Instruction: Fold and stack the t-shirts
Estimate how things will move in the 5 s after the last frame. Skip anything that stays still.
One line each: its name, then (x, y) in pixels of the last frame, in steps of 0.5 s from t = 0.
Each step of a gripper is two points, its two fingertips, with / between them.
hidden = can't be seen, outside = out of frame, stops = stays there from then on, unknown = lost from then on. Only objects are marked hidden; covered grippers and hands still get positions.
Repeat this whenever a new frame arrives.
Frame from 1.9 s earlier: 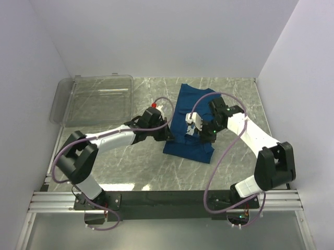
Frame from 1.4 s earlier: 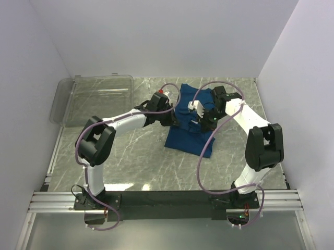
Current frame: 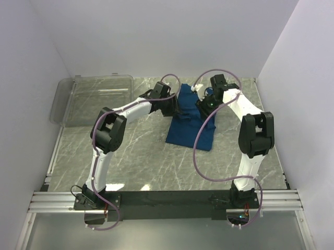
robot's left gripper: (175, 115)/(182, 113) (168, 103)/(169, 103) (165, 136)/(166, 136) (175, 138)/(176, 137) (177, 138)/(177, 138) (179, 137)/(179, 137) (177, 136)/(179, 136) (174, 132)/(175, 132) (170, 137)/(172, 137) (168, 137)/(170, 136) (167, 139)/(169, 138)
robot's right gripper: (202, 118)/(205, 114) (206, 114)/(210, 110) (200, 131)/(202, 129) (197, 133)/(199, 131) (199, 120)/(201, 118) (203, 111)/(207, 107) (208, 132)/(211, 127) (209, 125)/(211, 121) (210, 118)/(212, 117) (209, 123)/(212, 120) (209, 123)/(209, 123)

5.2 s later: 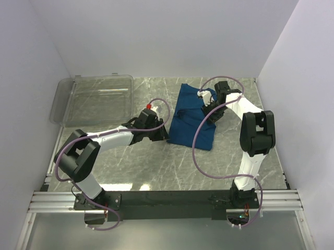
robot's right gripper: (208, 125)/(211, 122) (208, 125)/(210, 124) (211, 122)/(211, 122) (208, 120)/(214, 117) (209, 120)/(215, 118) (205, 121)/(213, 118) (208, 121)/(212, 119) (207, 123)/(213, 121) (209, 124)/(213, 123) (212, 123)/(212, 123) (219, 112)/(219, 112)

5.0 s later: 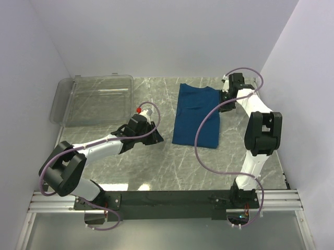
dark blue t-shirt: (197, 117) (197, 117) (197, 117) (197, 117) (197, 118) (196, 130) (196, 127) (195, 120) (195, 114) stops
robot's left gripper: (161, 140)/(163, 140) (165, 138)/(168, 137) (171, 140)/(177, 139) (175, 142)/(181, 140) (177, 143)/(177, 143) (178, 154)/(178, 154) (181, 144)/(181, 144) (183, 105)/(183, 105) (185, 96)/(185, 96) (179, 95)/(184, 90) (175, 91)/(179, 89)
robot's right gripper: (218, 112)/(220, 112) (217, 122)/(226, 118) (215, 144)/(222, 139) (211, 148)/(217, 144) (213, 148)/(213, 148) (216, 157)/(216, 157) (219, 150)/(219, 150) (212, 111)/(212, 111) (213, 103)/(213, 103) (212, 105)/(219, 106) (211, 103)/(217, 104)

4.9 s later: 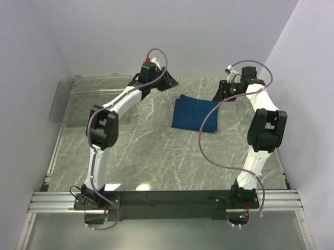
dark blue t-shirt: (195, 114) (195, 114) (195, 114) (193, 115) (190, 116) (188, 117) (188, 117) (194, 116) (226, 107) (235, 105) (235, 105)
robot's left gripper: (175, 87)/(178, 85) (175, 108)/(180, 106) (179, 109)/(181, 108) (174, 112)/(174, 112) (172, 112)/(172, 112) (167, 117)/(169, 116) (155, 105)/(161, 102) (141, 126)/(146, 124) (136, 138)/(142, 136) (126, 135)/(138, 130) (94, 134)/(110, 126)
robot's right gripper: (212, 101)/(218, 101) (211, 109)/(217, 109) (211, 110)/(217, 110) (212, 109)/(220, 110) (205, 114)/(213, 116) (201, 114)/(208, 117) (200, 117)/(203, 118) (209, 115)/(209, 115) (247, 101)/(248, 102) (239, 103)/(251, 101) (240, 115)/(260, 112)

